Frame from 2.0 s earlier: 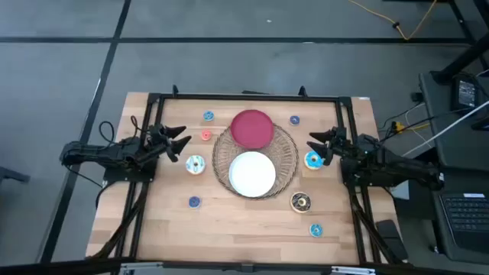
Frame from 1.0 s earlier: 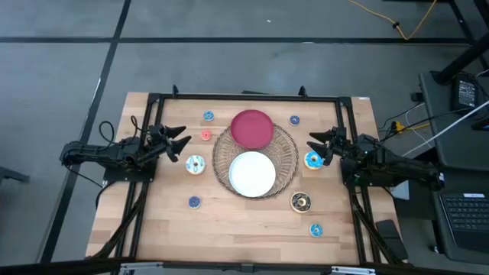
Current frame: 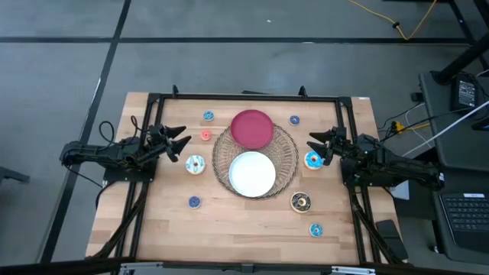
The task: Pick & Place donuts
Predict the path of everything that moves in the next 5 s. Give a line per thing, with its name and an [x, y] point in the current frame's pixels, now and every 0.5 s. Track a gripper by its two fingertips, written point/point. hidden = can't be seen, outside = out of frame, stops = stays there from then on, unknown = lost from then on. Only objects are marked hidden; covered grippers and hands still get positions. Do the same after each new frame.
robot's left gripper: [186, 127]/[191, 136] [186, 127]/[191, 136] [187, 128]/[192, 139] [182, 120]/[188, 131] [174, 103]/[184, 115] [180, 97]/[192, 108] [192, 104]/[205, 112] [201, 131]/[214, 138] [204, 153]/[216, 161] [202, 160]/[213, 170] [197, 161]/[207, 172]

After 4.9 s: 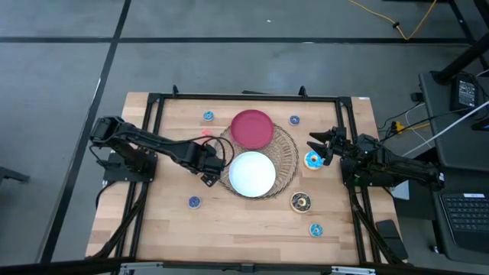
robot's left gripper: [197, 162]/[208, 172] [196, 162]/[205, 174] [198, 164]/[205, 176] [197, 167]/[203, 178] [198, 170]/[201, 176] [202, 169]/[203, 172] [212, 161]/[213, 163] [217, 154]/[218, 157] [227, 154]/[227, 157] [242, 155]/[241, 158] [248, 160]/[247, 163]

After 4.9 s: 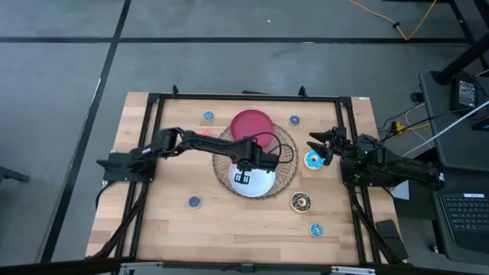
robot's left gripper: [247, 158]/[247, 161] [249, 164]/[248, 167] [248, 164]/[247, 168] [250, 157]/[247, 167] [251, 151]/[251, 163] [244, 164]/[247, 176] [229, 166]/[234, 179] [203, 175]/[211, 186] [192, 187]/[200, 196] [188, 192]/[195, 201] [188, 195]/[196, 203]

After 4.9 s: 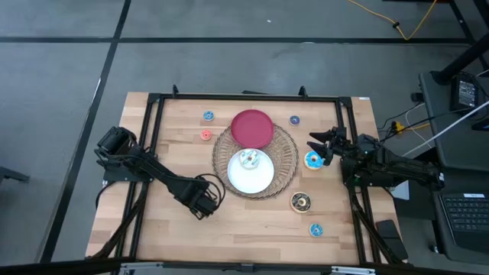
robot's left gripper: [188, 195]/[196, 204] [191, 195]/[198, 204] [193, 197]/[197, 203] [193, 202]/[194, 203] [197, 201]/[197, 202] [190, 175]/[190, 175] [197, 146]/[197, 146] [215, 130]/[215, 130] [233, 125]/[233, 125] [245, 129]/[245, 129] [251, 133]/[251, 133]

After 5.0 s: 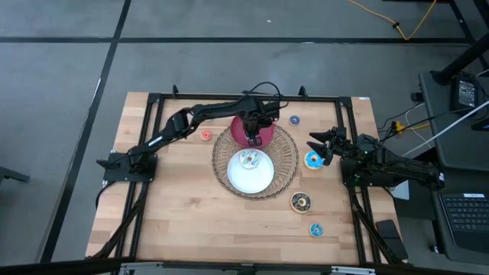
robot's left gripper: [251, 133]/[251, 133] [251, 137]/[251, 138] [252, 132]/[253, 136] [247, 125]/[252, 134] [241, 107]/[249, 115] [230, 102]/[239, 110] [214, 99]/[223, 105] [205, 101]/[215, 106] [201, 106]/[211, 110] [200, 110]/[210, 114] [200, 110]/[210, 115]

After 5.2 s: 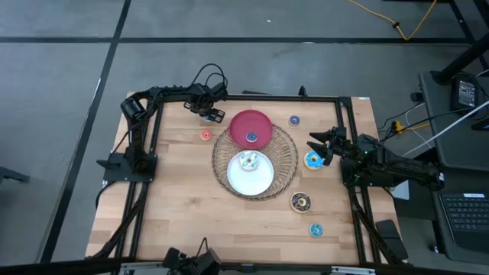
robot's left gripper: [201, 113]/[210, 117] [204, 114]/[209, 116] [207, 117]/[208, 117] [208, 115]/[208, 116] [215, 111]/[215, 112] [227, 111]/[227, 111] [243, 113]/[243, 114] [248, 118]/[248, 118] [248, 116]/[249, 117] [250, 112]/[253, 117] [245, 110]/[248, 116]

